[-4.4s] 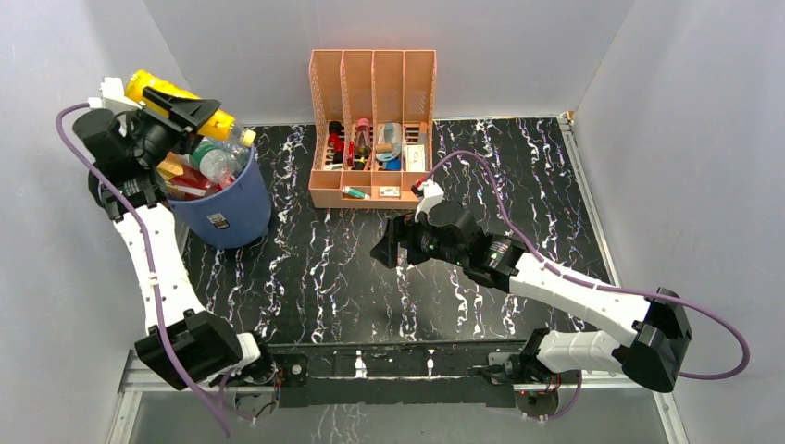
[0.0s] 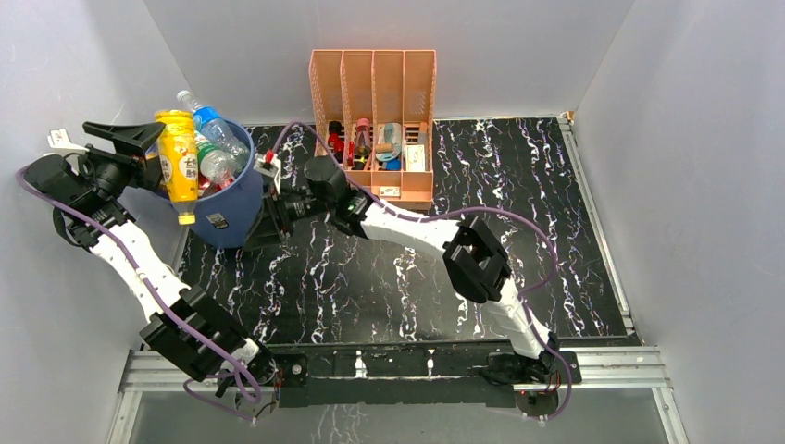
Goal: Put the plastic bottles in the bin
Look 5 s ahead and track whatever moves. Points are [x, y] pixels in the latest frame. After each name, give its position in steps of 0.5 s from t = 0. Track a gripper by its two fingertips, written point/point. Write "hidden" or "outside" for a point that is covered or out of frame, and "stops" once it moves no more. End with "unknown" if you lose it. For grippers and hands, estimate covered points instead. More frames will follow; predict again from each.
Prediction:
yellow plastic bottle: [179, 162] [181, 225] [182, 288] [184, 344] stops
left gripper: [166, 124]/[162, 168] [166, 124]/[165, 164] [167, 125]/[168, 160] [169, 125]/[171, 157] [180, 136]/[176, 168] [204, 171]/[196, 201] [228, 220]/[215, 247] [224, 262]/[212, 288] [222, 291]/[209, 320] [211, 307]/[207, 337] [200, 320]/[208, 341]
right gripper: [244, 247]/[259, 245] [255, 250]/[271, 251] [265, 254]/[283, 256] [274, 252]/[293, 255] [276, 212]/[295, 215] [309, 208]/[328, 210] [339, 220]/[358, 222] [340, 243]/[359, 242] [341, 254]/[360, 251] [343, 261]/[363, 257] [345, 262]/[364, 258]

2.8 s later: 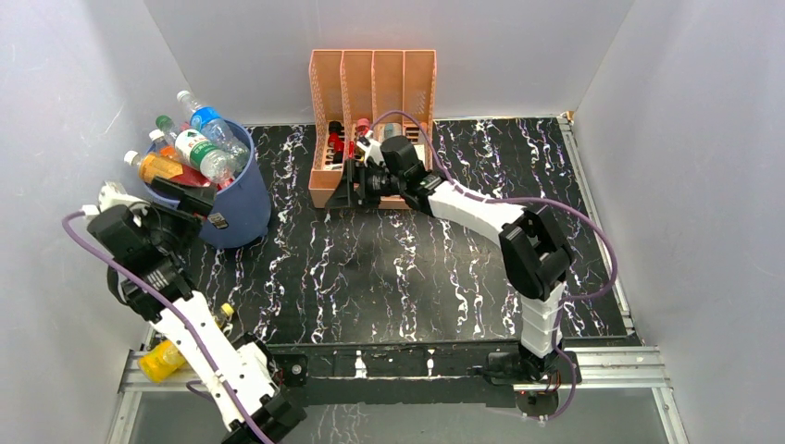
yellow plastic bottle: [182, 346] [182, 346] [182, 346] [182, 346] [182, 346] [181, 345] [179, 333] [155, 280] [138, 207] [145, 123] [147, 126]
left gripper: [216, 189]/[206, 217] [224, 243]/[214, 270] [226, 281]/[211, 307] [218, 299]/[207, 332] [204, 316]/[208, 340] [197, 321]/[207, 342] [196, 312]/[204, 336] [196, 266]/[197, 291] [192, 206]/[184, 235] [199, 142]/[186, 166] [200, 143]/[187, 168]
right gripper: [326, 206]/[345, 207] [340, 237]/[359, 237] [340, 248]/[359, 247] [342, 259]/[362, 256] [344, 262]/[364, 257] stops

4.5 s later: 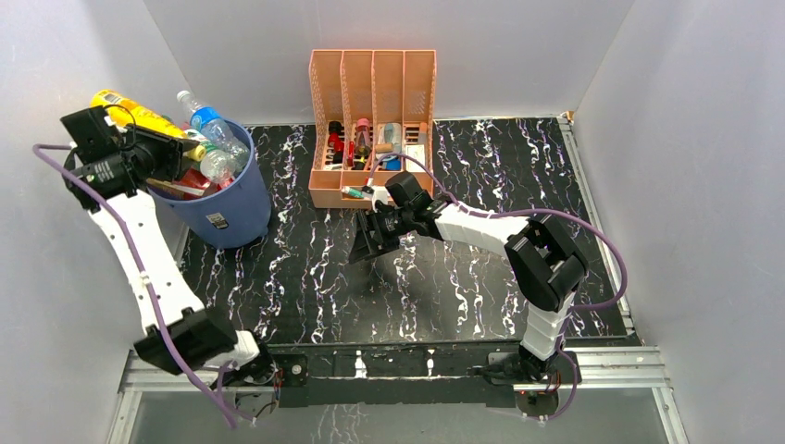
yellow plastic bottle: [145, 123] [147, 125] [149, 128] [154, 131] [155, 134] [155, 137] [156, 139] [159, 141] [163, 145] stops
left gripper: [199, 142]/[186, 166] [200, 143]/[187, 168] [201, 144]/[188, 170] [204, 146]/[192, 171] [205, 148]/[195, 173] [207, 144]/[199, 175] [208, 137]/[201, 177] [210, 136]/[202, 181] [210, 146]/[202, 190] [207, 151]/[199, 193] [210, 154]/[199, 193]
right gripper: [348, 262]/[367, 259] [349, 263]/[367, 259] [349, 264]/[368, 260] [350, 265]/[369, 261] [352, 267]/[371, 262] [353, 267]/[372, 262] [353, 267]/[372, 262] [353, 267]/[372, 262] [321, 256]/[341, 252] [272, 235]/[286, 234] [249, 224]/[257, 222]

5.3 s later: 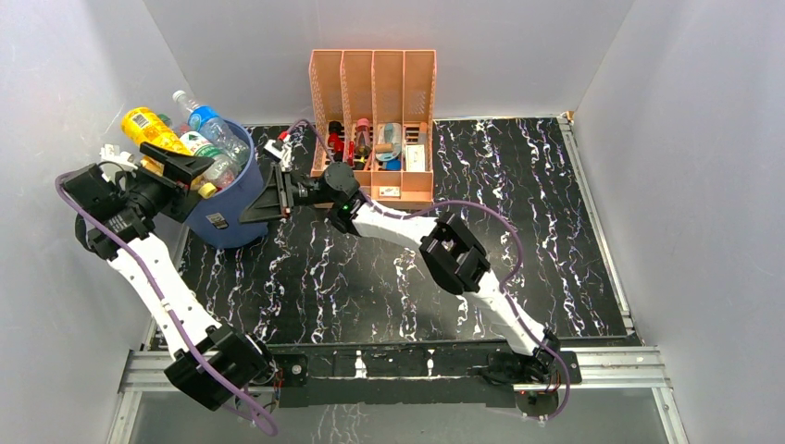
left gripper: [213, 159]/[200, 196] [211, 161]/[193, 196] [212, 162]/[192, 196] [225, 161]/[228, 194] [239, 160]/[264, 193] [260, 166]/[298, 198] [304, 192]/[325, 223] [348, 218]/[352, 249] [326, 212]/[332, 245] [301, 209]/[309, 239] [302, 210]/[309, 242]
right gripper: [239, 221]/[247, 217] [241, 231]/[248, 226] [249, 236]/[257, 233] [303, 212]/[311, 220] [356, 189]/[365, 208] [406, 176]/[416, 201] [446, 191]/[454, 210] [485, 206]/[492, 218] [487, 212]/[494, 227] stops

